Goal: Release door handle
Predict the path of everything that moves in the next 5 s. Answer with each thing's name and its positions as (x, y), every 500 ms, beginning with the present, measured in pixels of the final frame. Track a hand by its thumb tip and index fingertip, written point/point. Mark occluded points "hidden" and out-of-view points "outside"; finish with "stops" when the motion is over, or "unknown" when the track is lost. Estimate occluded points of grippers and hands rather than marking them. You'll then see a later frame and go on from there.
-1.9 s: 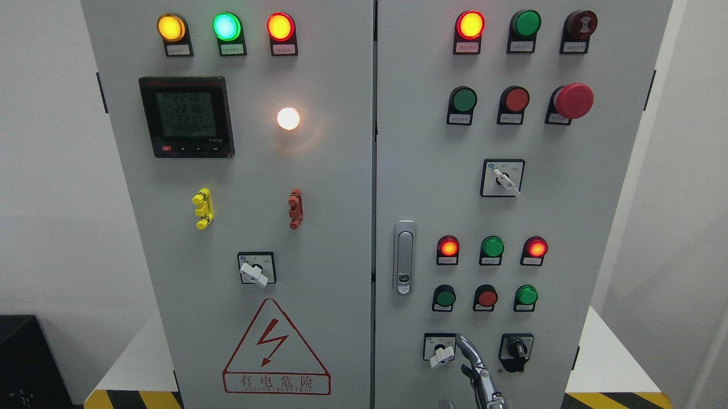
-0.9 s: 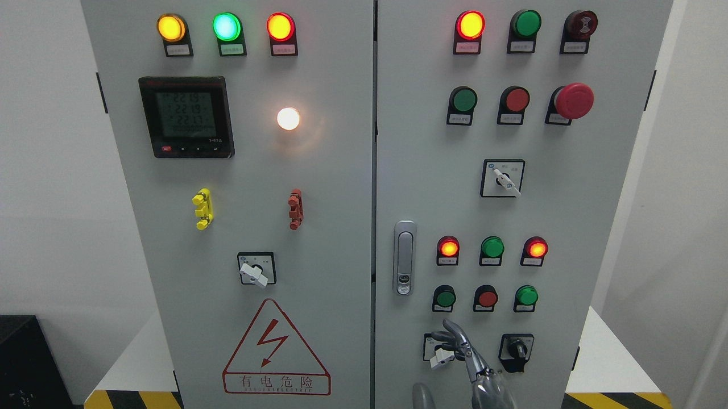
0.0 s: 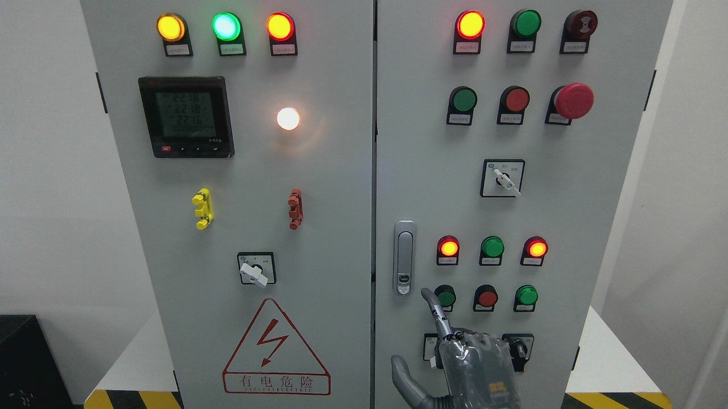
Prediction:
grey five-fingered robot hand: (396, 358)/(424, 291) (388, 345)/(415, 280) (382, 342)/(407, 277) (379, 341)/(403, 277) (378, 341)/(402, 277) (377, 342)/(402, 277) (376, 343)/(402, 277) (376, 343)/(402, 278) (375, 344)/(402, 278) stops

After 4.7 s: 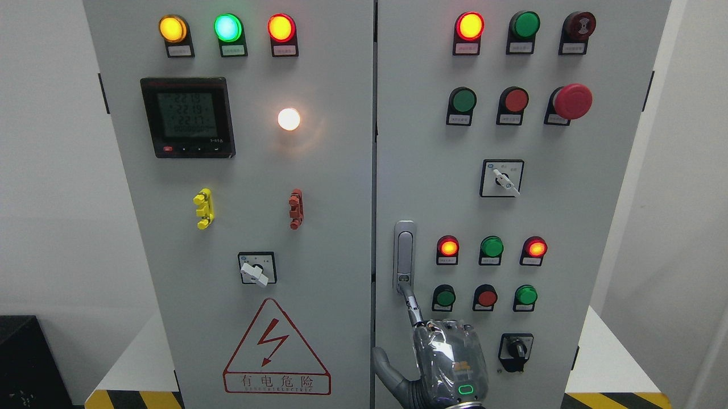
grey five-fingered robot hand: (375, 349)/(402, 283) (377, 350)/(403, 284) (377, 351)/(403, 285) (377, 353)/(403, 287) (377, 355)/(403, 288) (378, 355)/(403, 289) (381, 349)/(404, 292) (383, 343)/(406, 294) (384, 329)/(415, 301) (385, 315)/(423, 308) (385, 300)/(429, 305)

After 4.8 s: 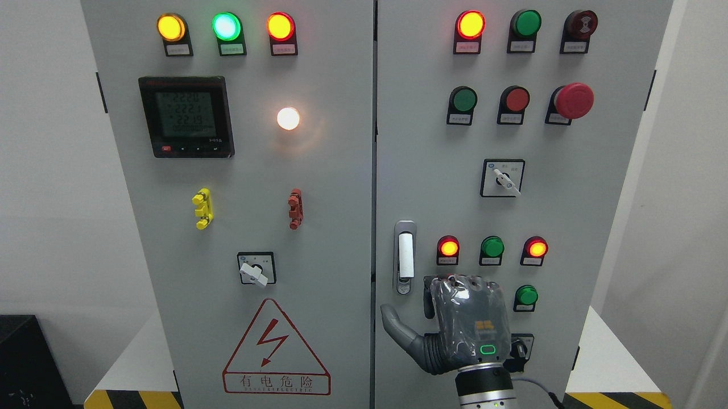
silver door handle lever: (406, 254) (406, 254) (406, 254) (407, 254) (407, 254) (410, 254) (412, 254) (415, 252) (417, 251) stops
grey five-fingered robot hand: (386, 307)/(429, 312) (385, 290)/(429, 294) (387, 281)/(431, 285) (391, 277)/(434, 282) (396, 274)/(437, 279) (400, 272)/(440, 278) (405, 271)/(445, 277) (411, 269)/(450, 278) (417, 268)/(455, 279) (423, 267)/(460, 279) (428, 266)/(464, 277)

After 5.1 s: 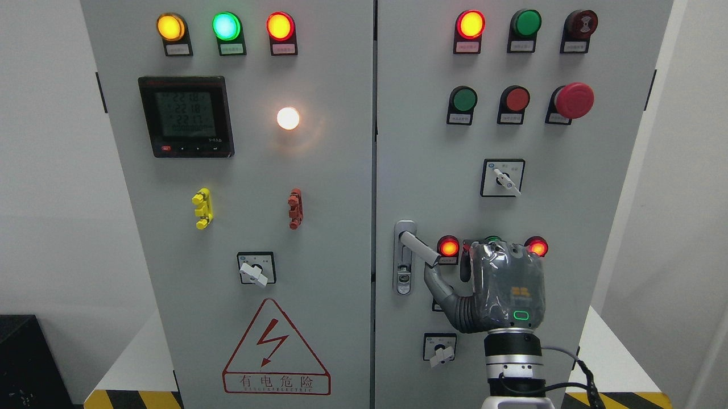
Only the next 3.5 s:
grey five-fingered robot hand: (429, 266)/(465, 277) (432, 262)/(468, 274) (436, 258)/(471, 269) (435, 260)/(469, 275) (433, 262)/(468, 281) (426, 295)/(457, 300) (430, 335)/(454, 312) (462, 339)/(496, 278)

